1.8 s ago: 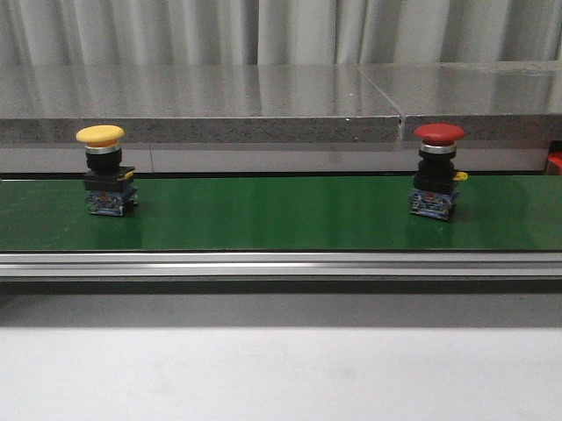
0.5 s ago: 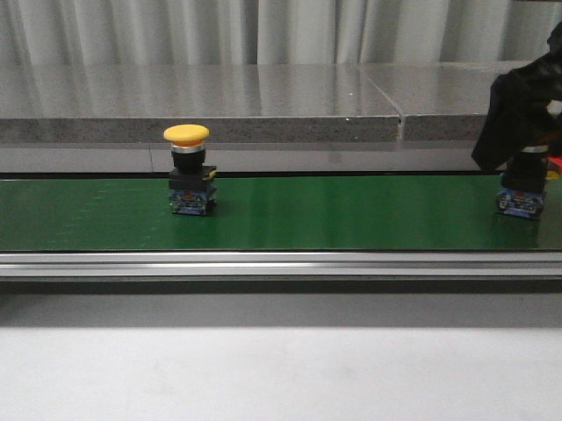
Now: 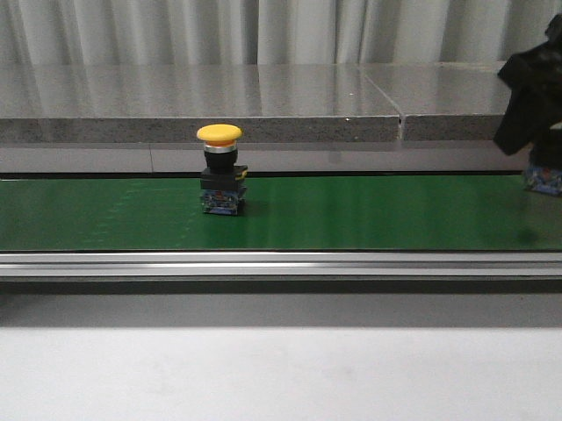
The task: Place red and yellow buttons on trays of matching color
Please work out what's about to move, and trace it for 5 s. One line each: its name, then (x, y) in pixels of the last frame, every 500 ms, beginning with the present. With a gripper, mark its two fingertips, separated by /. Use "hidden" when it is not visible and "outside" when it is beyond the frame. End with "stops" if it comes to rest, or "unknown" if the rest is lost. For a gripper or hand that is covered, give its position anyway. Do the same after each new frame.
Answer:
yellow mushroom push button: (222, 170) (255, 170) (287, 170) (320, 169) (352, 169) (385, 168) (416, 168) (444, 168) (478, 168) (516, 168) (545, 167)
robot's right gripper: (528, 147)/(559, 145) outside outside outside outside outside outside outside outside outside outside

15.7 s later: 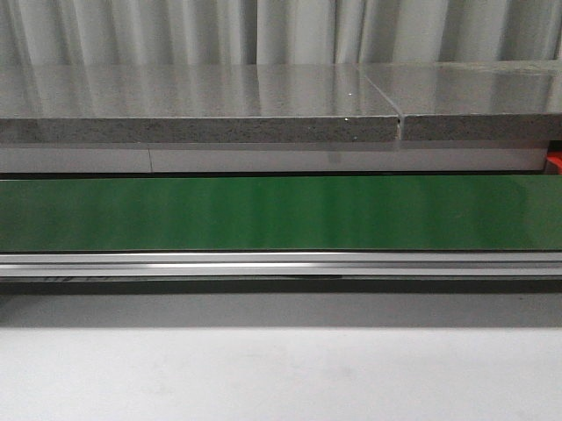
red mushroom push button: hidden hidden hidden hidden (2, 176) (19, 176) (48, 175) (82, 175) (120, 175) (150, 175) (183, 175)

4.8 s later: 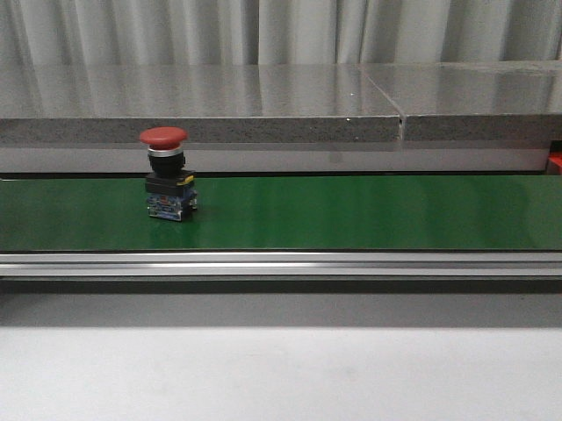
red mushroom push button: (169, 175) (202, 175) (236, 174) (269, 174) (299, 174) (328, 174) (361, 173) (395, 173) (433, 150) (473, 112) (513, 75)
yellow mushroom push button: hidden hidden (0, 175) (6, 175) (17, 175) (42, 175) (73, 175) (105, 175) (138, 174) (171, 174) (204, 174)
robot's right gripper: outside outside outside outside outside outside outside outside (529, 123)/outside (464, 160)/(512, 158) (474, 134)/(502, 134)

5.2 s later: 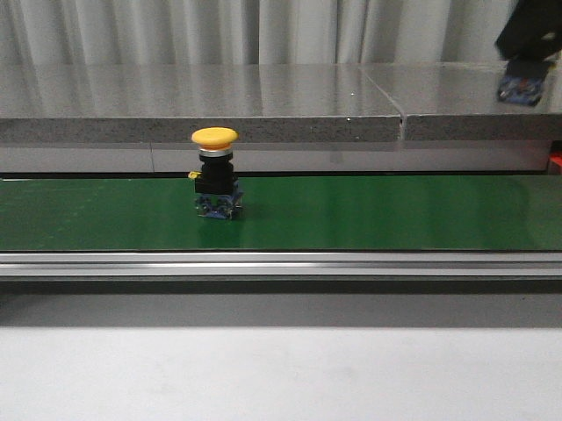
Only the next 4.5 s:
yellow mushroom push button: (217, 174) (247, 174) (280, 173) (312, 173) (343, 173) (374, 172) (403, 172) (436, 172) (469, 172) (495, 172)
robot's right gripper: (526, 57)/(556, 58) outside outside outside outside outside outside outside outside outside

